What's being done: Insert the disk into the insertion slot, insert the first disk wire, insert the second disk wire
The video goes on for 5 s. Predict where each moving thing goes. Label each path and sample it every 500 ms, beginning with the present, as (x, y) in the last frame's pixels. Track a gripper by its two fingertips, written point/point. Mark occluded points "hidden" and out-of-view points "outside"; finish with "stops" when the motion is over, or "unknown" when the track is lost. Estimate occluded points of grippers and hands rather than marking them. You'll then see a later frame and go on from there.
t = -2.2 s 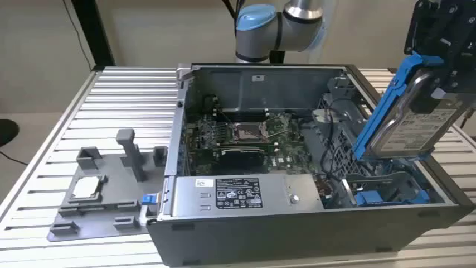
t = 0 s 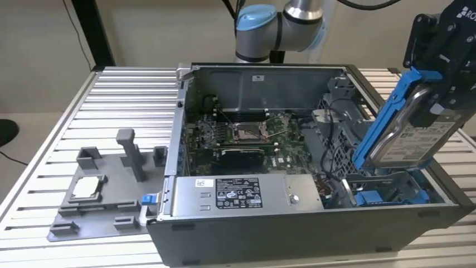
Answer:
hard disk in blue caddy: (415, 123) (415, 125) (414, 127) (414, 130) (413, 134) (412, 139) (411, 142) (410, 144) (408, 145) stops
black Robotiq gripper: (419, 124)/(414, 115) (419, 125)/(413, 117) (418, 127)/(412, 119) (417, 131)/(411, 123) (415, 135)/(410, 127) (414, 140)/(409, 131) (413, 143)/(408, 135) (411, 145)/(406, 137) (410, 147)/(404, 138) (408, 149)/(403, 140) (407, 150)/(402, 142)

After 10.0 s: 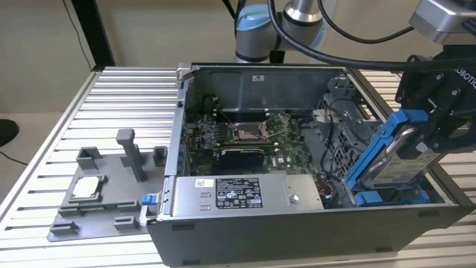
hard disk in blue caddy: (406, 153) (407, 153) (407, 153) (408, 153) (409, 153) (410, 153) (412, 150) (415, 147) stops
black Robotiq gripper: (406, 156)/(401, 147) (407, 156)/(401, 147) (407, 156)/(402, 147) (409, 157)/(404, 148) (410, 157)/(405, 148) (411, 157)/(406, 148) (414, 155)/(409, 146) (418, 151)/(413, 142) stops

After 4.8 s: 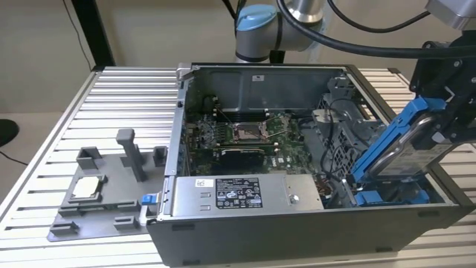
hard disk in blue caddy: (416, 144) (415, 147) (413, 149) (413, 150) (412, 150) (411, 151) (409, 152) (408, 154) (406, 155) stops
black Robotiq gripper: (420, 147)/(415, 139) (419, 152)/(414, 143) (418, 154)/(412, 145) (417, 154)/(411, 146) (416, 155)/(410, 146) (414, 155)/(409, 146) (411, 157)/(406, 148) (408, 158)/(403, 149) (406, 160)/(401, 151) stops

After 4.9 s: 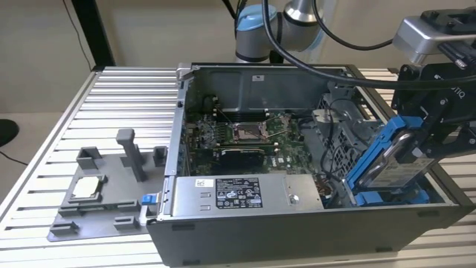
hard disk in blue caddy: (405, 156) (405, 156) (401, 162) (391, 176) (381, 190) (373, 201) stops
black Robotiq gripper: (404, 162)/(399, 153) (404, 162)/(399, 153) (404, 162)/(397, 151) (404, 162)/(394, 147) (403, 162)/(391, 143) (403, 162)/(388, 140) (400, 162)/(386, 141) (397, 162)/(384, 142) (394, 163)/(382, 143) (392, 163)/(380, 144) (390, 163)/(379, 144)

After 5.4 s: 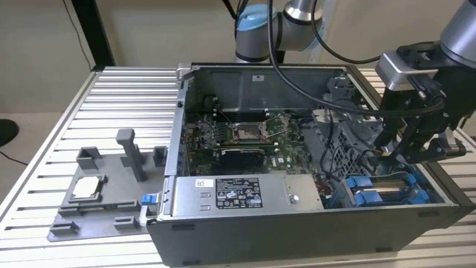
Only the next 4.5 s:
black Robotiq gripper: (388, 164)/(378, 144) (387, 163)/(378, 145) (387, 161)/(379, 146) (386, 160)/(379, 147) (383, 157)/(380, 150) (382, 156)/(380, 152) (382, 156)/(380, 152) (382, 157)/(380, 153) (384, 161)/(382, 156) (385, 163)/(383, 159)

